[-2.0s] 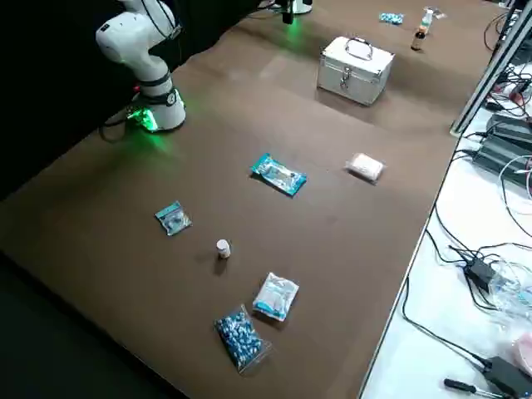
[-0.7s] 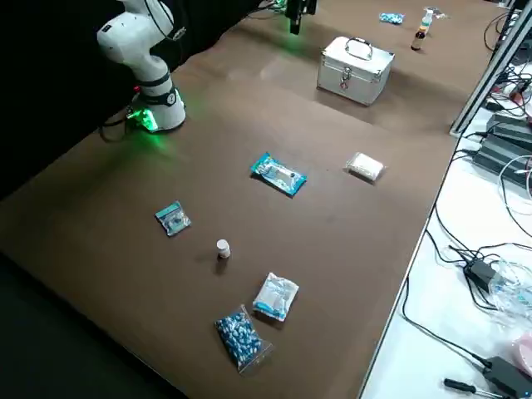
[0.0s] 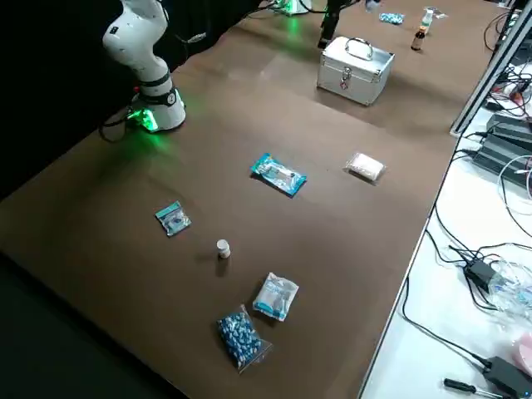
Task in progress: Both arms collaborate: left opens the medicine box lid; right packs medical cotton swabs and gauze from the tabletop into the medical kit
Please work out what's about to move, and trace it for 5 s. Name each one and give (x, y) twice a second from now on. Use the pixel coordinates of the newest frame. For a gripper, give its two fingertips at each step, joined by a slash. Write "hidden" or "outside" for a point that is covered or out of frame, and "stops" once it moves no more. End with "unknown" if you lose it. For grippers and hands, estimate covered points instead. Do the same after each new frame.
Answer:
robot's left gripper: outside (366, 22)/(376, 19) (357, 36)/(365, 31) (364, 43)/(370, 37) (351, 49)/(357, 44) (356, 48)/(361, 43) (358, 48)/(361, 45) (359, 48)/(360, 46) stops
robot's right gripper: (322, 47)/(324, 28) (340, 46)/(329, 26) (354, 48)/(333, 32) (359, 61)/(337, 50) (359, 77)/(338, 67) (355, 82)/(334, 73) (353, 80)/(334, 72) (351, 80)/(334, 72) (350, 78)/(337, 72) (350, 78)/(341, 74) (350, 78)/(342, 74)

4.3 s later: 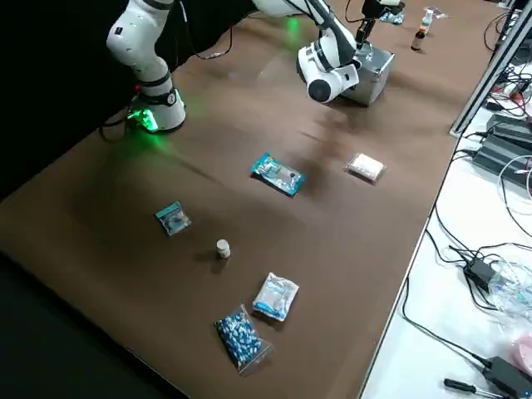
silver medicine box with hinged lid: (355, 72) (355, 71) (355, 70) (356, 69) (356, 66) (356, 63) (357, 61) (358, 59) (359, 57) stops
robot's left gripper: (359, 47)/(360, 46) (360, 45)/(360, 44) (361, 42)/(362, 41) (363, 38)/(364, 38) (365, 34)/(366, 33) (368, 30)/(369, 29) (370, 28)/(370, 27) (373, 26)/(374, 25) (376, 26)/(377, 24) (378, 25)/(380, 23) (382, 24)/(383, 21)

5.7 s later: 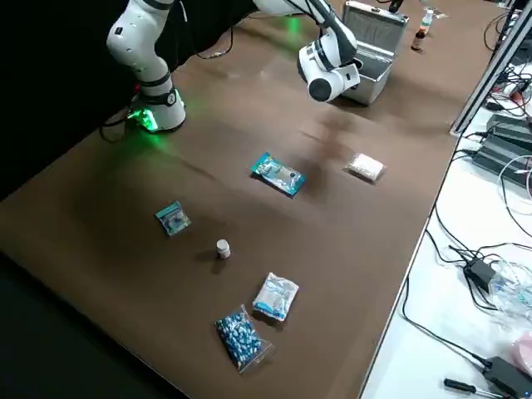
robot's left gripper: (386, 22)/(389, 17) (398, 17)/(402, 10) (410, 4)/outside outside outside outside outside outside stops
robot's right gripper: (350, 78)/(342, 74) (350, 78)/(339, 73) (354, 79)/(334, 70) (357, 78)/(335, 70) (359, 61)/(336, 49) (364, 52)/(341, 32) (351, 41)/(334, 14) (320, 62)/(325, 33) (293, 97)/(304, 74) (278, 132)/(289, 113) (271, 161)/(284, 145)

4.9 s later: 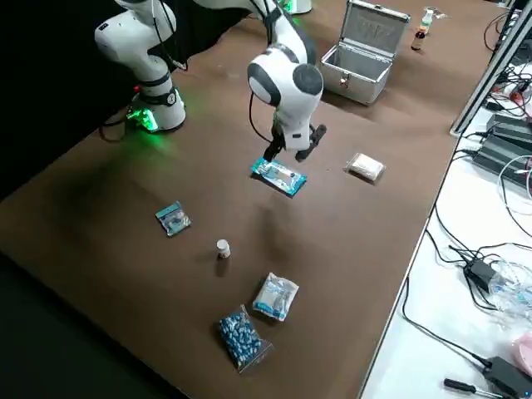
long blue medical packet: (278, 175) (278, 175) (278, 174) (277, 172) (278, 171) (286, 156) (300, 133) (317, 109) (338, 83) (358, 58) (362, 60)
robot's right gripper: (271, 158)/(284, 142) (273, 169)/(287, 152) (274, 174)/(288, 159) (273, 176)/(286, 162) (273, 175)/(284, 164) (277, 172)/(282, 166) (286, 151)/(287, 151) (321, 98)/(322, 98) (348, 64)/(348, 63) (362, 58)/(362, 58) (363, 62)/(364, 60)

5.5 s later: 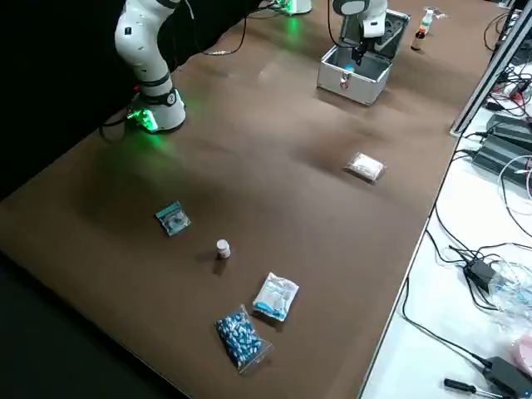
clear packet of white gauze: (365, 167) (365, 167) (365, 167) (365, 167) (365, 167) (365, 167) (365, 167) (366, 167) (366, 167) (367, 167) (364, 130)
robot's right gripper: (360, 63)/(372, 52) (361, 65)/(377, 52) (365, 84)/(381, 69) (364, 106)/(379, 91) (367, 142)/(380, 126) (369, 148)/(380, 132) (363, 164)/(375, 149) (362, 173)/(374, 158) (362, 175)/(373, 160) (367, 171)/(373, 163) (368, 143)/(373, 138)

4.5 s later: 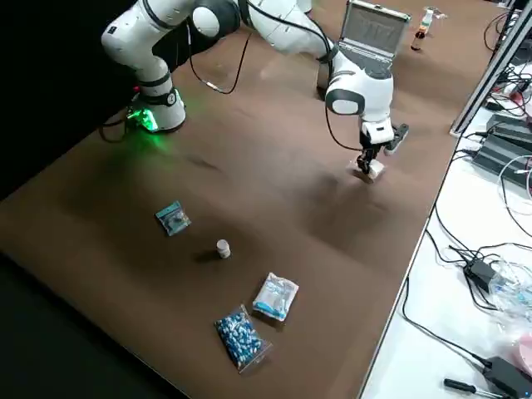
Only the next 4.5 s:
clear packet of white gauze: (367, 167) (364, 127) (362, 88) (359, 52) (353, 66) hidden hidden hidden hidden hidden
robot's right gripper: (367, 171)/(372, 163) (369, 140)/(374, 135) (371, 79)/(376, 73) (360, 56)/(365, 51) (354, 60)/(364, 49) (356, 59)/(367, 47) (375, 71)/(391, 55) (363, 80)/(380, 62) (345, 60)/(364, 42) (319, 33)/(343, 18)

